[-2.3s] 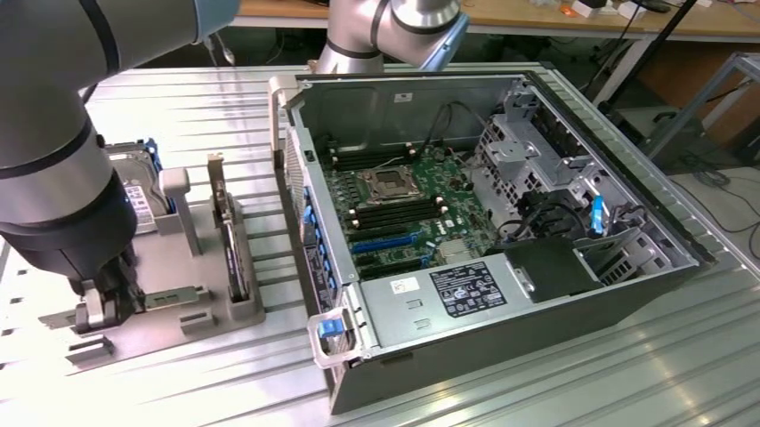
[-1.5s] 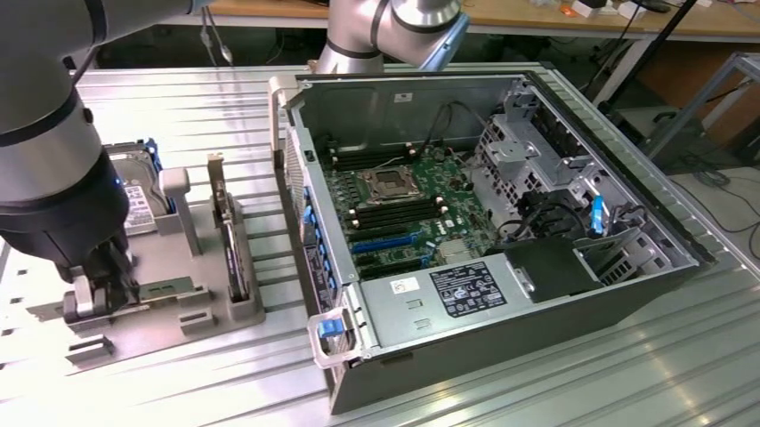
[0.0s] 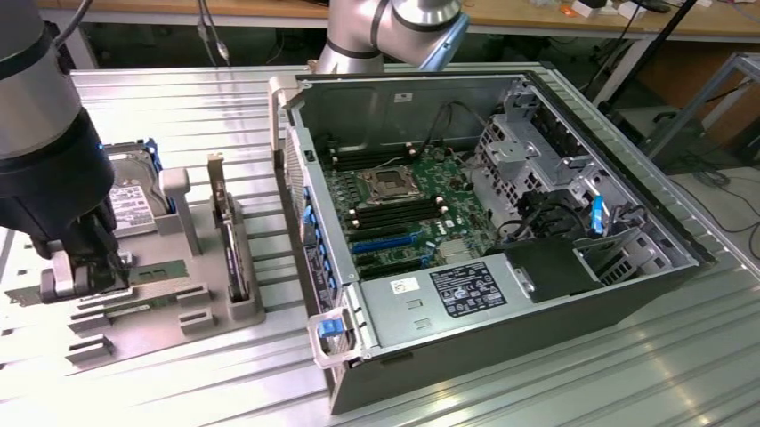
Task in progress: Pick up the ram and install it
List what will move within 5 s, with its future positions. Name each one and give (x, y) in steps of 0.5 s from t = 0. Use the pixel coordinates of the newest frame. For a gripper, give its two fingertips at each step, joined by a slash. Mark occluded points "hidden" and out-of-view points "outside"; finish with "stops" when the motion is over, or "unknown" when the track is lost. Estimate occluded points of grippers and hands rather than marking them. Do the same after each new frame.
green RAM stick: (99, 283) (95, 278) (91, 273) (88, 268) (84, 263) (80, 257) (75, 251) (71, 246) (68, 242) (73, 241) (82, 240)
gripper: (117, 279)/(117, 283) (113, 273)/(112, 277) (109, 268)/(109, 272) (105, 262)/(105, 266) (102, 259)/(102, 263) (98, 252)/(97, 256) (93, 246)/(93, 250) (88, 238)/(87, 242) (86, 236)/(86, 240) (92, 235)/(91, 239) (101, 234)/(101, 238)

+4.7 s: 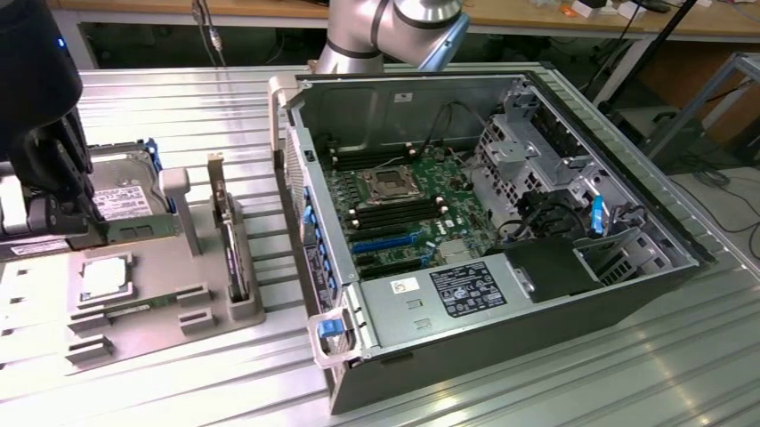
green RAM stick: (75, 241) (86, 239) (97, 237) (104, 236) (111, 234) (119, 233) (126, 232) (139, 228) (154, 224) (169, 219) (184, 214)
gripper: (94, 235)/(94, 239) (107, 233)/(107, 237) (117, 232)/(117, 236) (125, 231)/(125, 235) (130, 230)/(130, 234) (138, 229)/(138, 233) (147, 227)/(148, 232) (157, 226)/(157, 230) (172, 223)/(172, 227) (186, 217)/(186, 221) (196, 210)/(197, 214)

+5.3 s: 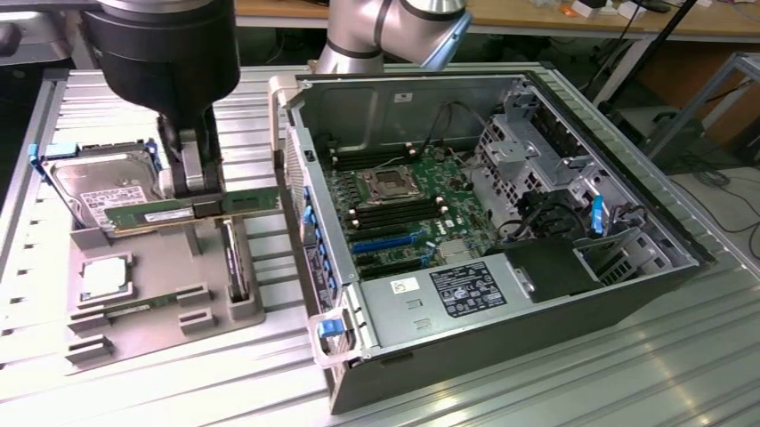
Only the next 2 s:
green RAM stick: (194, 211) (208, 206) (222, 201) (237, 195) (248, 191)
gripper: (206, 206)/(207, 210) (222, 200)/(223, 204) (235, 196)/(236, 199) (252, 190)/(253, 194) (265, 187)/(266, 190)

